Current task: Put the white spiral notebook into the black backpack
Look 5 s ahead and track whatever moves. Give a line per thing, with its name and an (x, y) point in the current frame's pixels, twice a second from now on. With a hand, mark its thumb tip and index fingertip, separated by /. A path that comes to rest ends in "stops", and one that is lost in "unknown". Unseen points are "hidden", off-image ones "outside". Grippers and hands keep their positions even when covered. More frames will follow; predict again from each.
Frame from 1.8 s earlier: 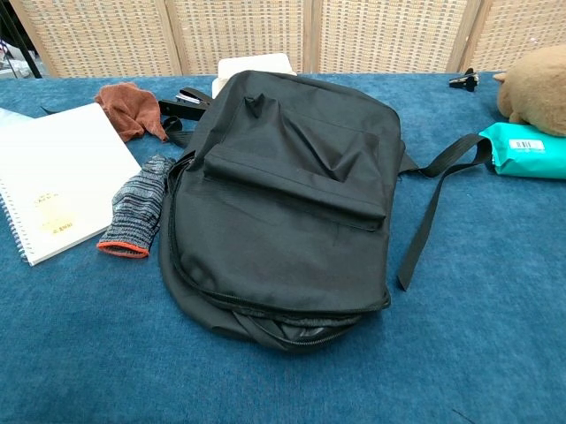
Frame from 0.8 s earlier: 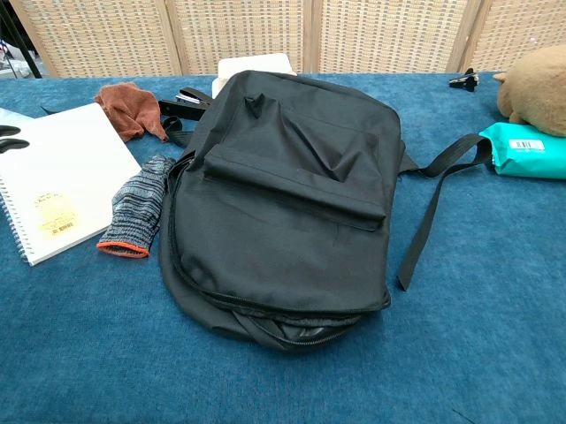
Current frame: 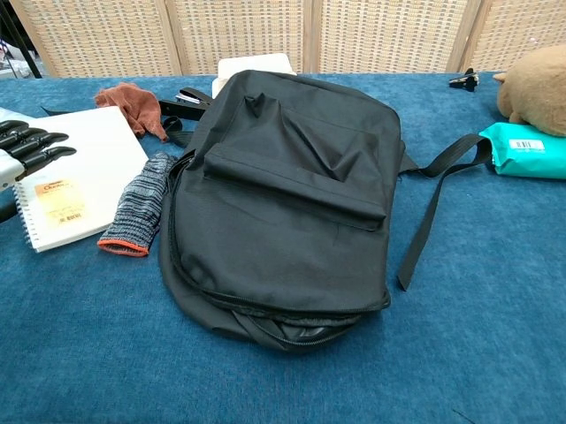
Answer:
white spiral notebook: (80, 173) (85, 167) (80, 144) (71, 95) (62, 58) (55, 59) (48, 64) (44, 63) (42, 61) stops
gray knit glove with orange cuff: (141, 204) (141, 202) (149, 190) (163, 174) (163, 177) stops
left robot hand: (35, 198)/(75, 151) (41, 189)/(75, 153) (31, 152)/(52, 133) (15, 99)/(31, 84) outside outside outside outside outside outside outside
right robot hand: outside outside outside outside (495, 272)/(413, 197) (414, 298)/(342, 225) (352, 320)/(284, 239) (330, 334)/(255, 228) (303, 334)/(231, 231) (300, 317)/(239, 235) (314, 261)/(276, 230)

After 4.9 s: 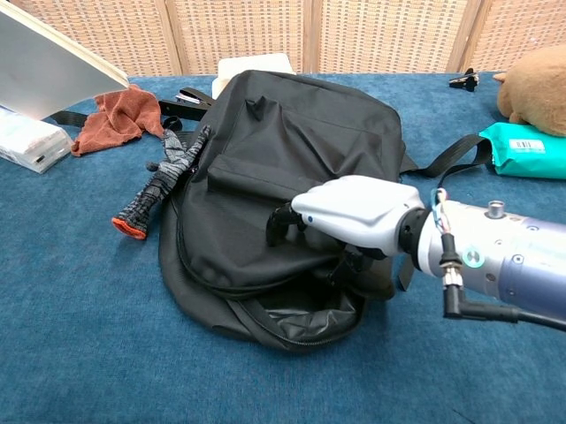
white spiral notebook: (40, 60) (44, 59) (71, 103) (119, 179) (202, 235) (272, 270) (290, 259) (290, 234) (284, 209) stops
black backpack: (282, 208) (282, 206) (287, 202) (292, 200) (294, 198) (297, 197) (297, 203) (297, 204) (296, 202) (297, 201) (299, 195)
gray knit glove with orange cuff: (164, 180) (157, 180) (149, 186) (149, 187) hidden (154, 192) hidden (156, 194) stops
left robot hand: outside outside outside (27, 140)/(63, 99) (123, 208)/(177, 162) (213, 247)/(242, 224) (237, 241)/(255, 230) (238, 221)/(256, 212) (233, 206)/(255, 190) (228, 208)/(272, 171) (206, 212)/(268, 146)
right robot hand: (315, 276)/(272, 244) (310, 197)/(293, 177) (340, 136)/(325, 115) (352, 114)/(345, 98) (356, 108)/(350, 93) (363, 106)/(356, 89) (355, 116)/(347, 97) (354, 119)/(344, 99) (355, 121)/(347, 100) (360, 117)/(352, 96) (366, 108)/(359, 88)

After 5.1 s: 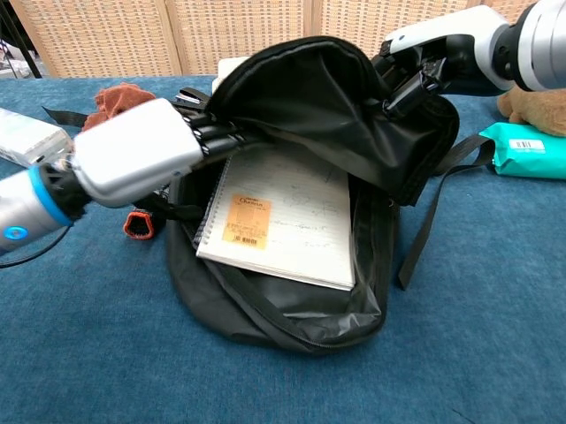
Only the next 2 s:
black backpack: (299, 194) (298, 199) (292, 206) (288, 210) (288, 210)
left robot hand: (202, 213)/(267, 140) (134, 180)/(183, 88) (36, 117)/(58, 35) outside outside
right robot hand: (367, 106)/(361, 87) (367, 128)/(360, 105) (338, 218)/(310, 164) (297, 302)/(244, 201) (283, 297)/(231, 191)

